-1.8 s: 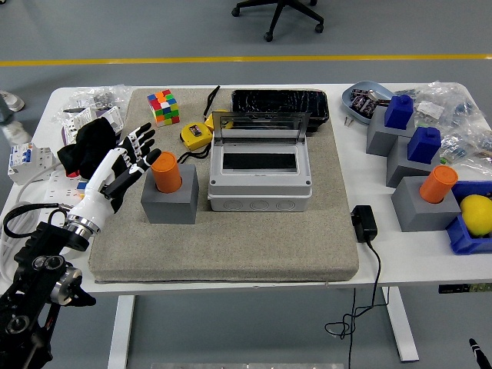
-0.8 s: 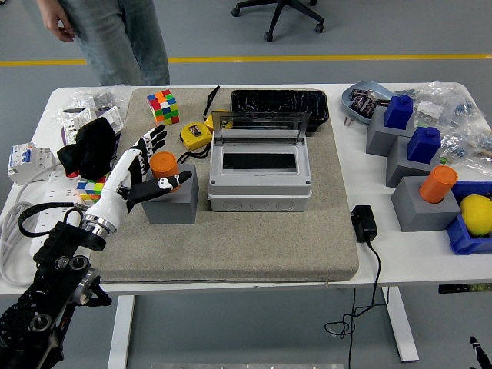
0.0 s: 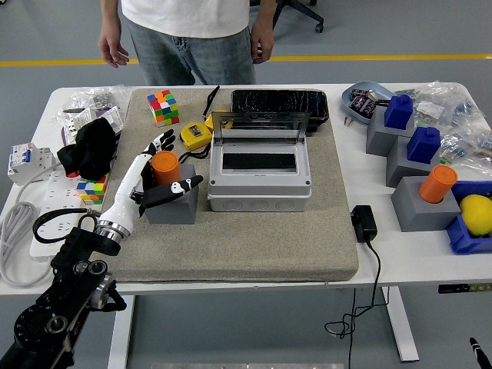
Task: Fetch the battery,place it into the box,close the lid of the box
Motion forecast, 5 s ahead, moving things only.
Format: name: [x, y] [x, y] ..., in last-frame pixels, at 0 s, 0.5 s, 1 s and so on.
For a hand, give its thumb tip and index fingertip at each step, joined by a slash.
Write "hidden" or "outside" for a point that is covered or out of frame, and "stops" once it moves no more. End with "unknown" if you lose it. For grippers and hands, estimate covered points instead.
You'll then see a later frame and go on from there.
orange cylindrical battery: [167, 172] [164, 174] [164, 178] [163, 174] [154, 164] [164, 146] [241, 147] [260, 156] [246, 144] [247, 148] [253, 157]
left robot hand: [202, 178]/[172, 131] [200, 177]/[180, 149] [202, 173]/[182, 165] [201, 167]/[180, 162] [193, 151]/[169, 148] [209, 135]/[182, 128] [296, 160]/[268, 123] [314, 167]/[288, 133] [296, 150]/[271, 123] [298, 152]/[273, 127] [304, 160]/[281, 135]
right robot hand: [472, 338]/[490, 367] [473, 338]/[490, 367] [473, 336]/[490, 367] [473, 335]/[490, 367] [473, 335]/[490, 367] [474, 335]/[490, 367] [476, 333]/[490, 367] [476, 331]/[490, 367] stops
human hand on the left: [128, 54]/[125, 64] [172, 48]/[170, 55] [185, 52]/[183, 58] [186, 54]/[184, 61] [186, 55]/[184, 62] [186, 55]/[185, 62] [188, 52]/[186, 59] [190, 52]/[188, 58] [189, 52]/[188, 59] outside outside
human hand on the right: [254, 58]/[256, 63] [303, 77]/[305, 81] [310, 81]/[314, 85] [312, 81]/[316, 85] [312, 81]/[316, 85] [313, 70]/[317, 73] [279, 80]/[273, 89] [260, 107]/[252, 118] [259, 110]/[252, 119] stops

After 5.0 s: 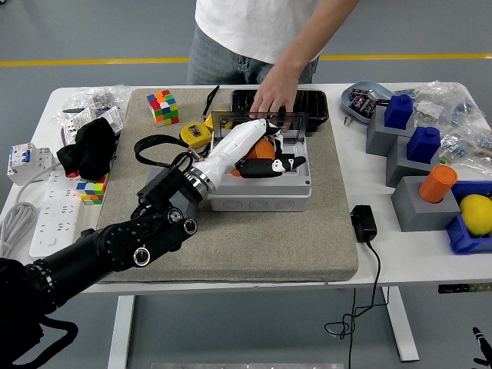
left robot hand: [304, 160]/[281, 135] [305, 164]/[281, 137] [304, 168]/[281, 138] [333, 175]/[317, 147] [367, 180]/[361, 156] [294, 59]/[323, 65] [261, 27]/[283, 33] [277, 81]/[271, 67] [291, 129]/[277, 96] [284, 139]/[269, 104] [305, 160]/[289, 120]
human hand on the right: [258, 111]/[251, 121] [258, 112]/[251, 122] [258, 112]/[251, 123] [258, 114]/[251, 127] [258, 115]/[251, 131] [291, 140]/[278, 153] [305, 156]/[291, 168] [290, 137]/[280, 150] [268, 106]/[260, 121] [259, 114]/[250, 129] [260, 114]/[250, 126]

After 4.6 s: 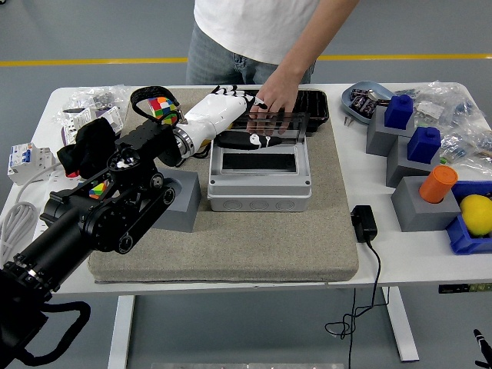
transparent box lid: [260, 127] [261, 137] [260, 152] stops
left robot hand: [281, 141]/[266, 106] [311, 165]/[295, 124] [327, 201]/[316, 167] [343, 178]/[336, 136] [222, 72]/[203, 25] [100, 53]/[110, 30] [37, 66]/[65, 65] [44, 79]/[61, 82] [51, 83]/[68, 87] [54, 85]/[72, 89] [55, 85]/[74, 90]
right robot hand: [476, 331]/[490, 367] [477, 331]/[490, 367] [478, 332]/[490, 367] [478, 333]/[490, 367] [477, 335]/[490, 367] [478, 335]/[490, 367] [480, 336]/[490, 367] [478, 341]/[490, 367] [484, 353]/[490, 367] [487, 358]/[490, 367] outside
human hand on the right: [258, 115]/[250, 131] [260, 114]/[251, 125] [259, 117]/[251, 132] [255, 113]/[248, 125] [61, 63]/[61, 72] outside outside outside outside outside outside

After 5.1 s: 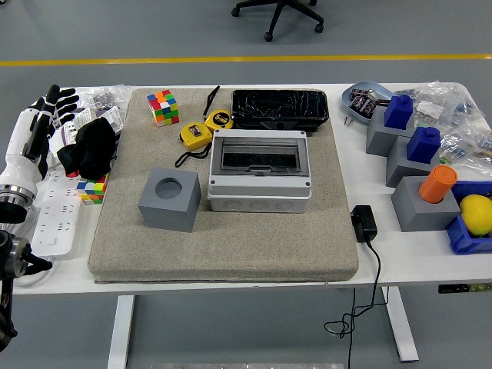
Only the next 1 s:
left robot hand: [55, 85]/[75, 91] [57, 87]/[76, 92] [74, 86]/[92, 92]

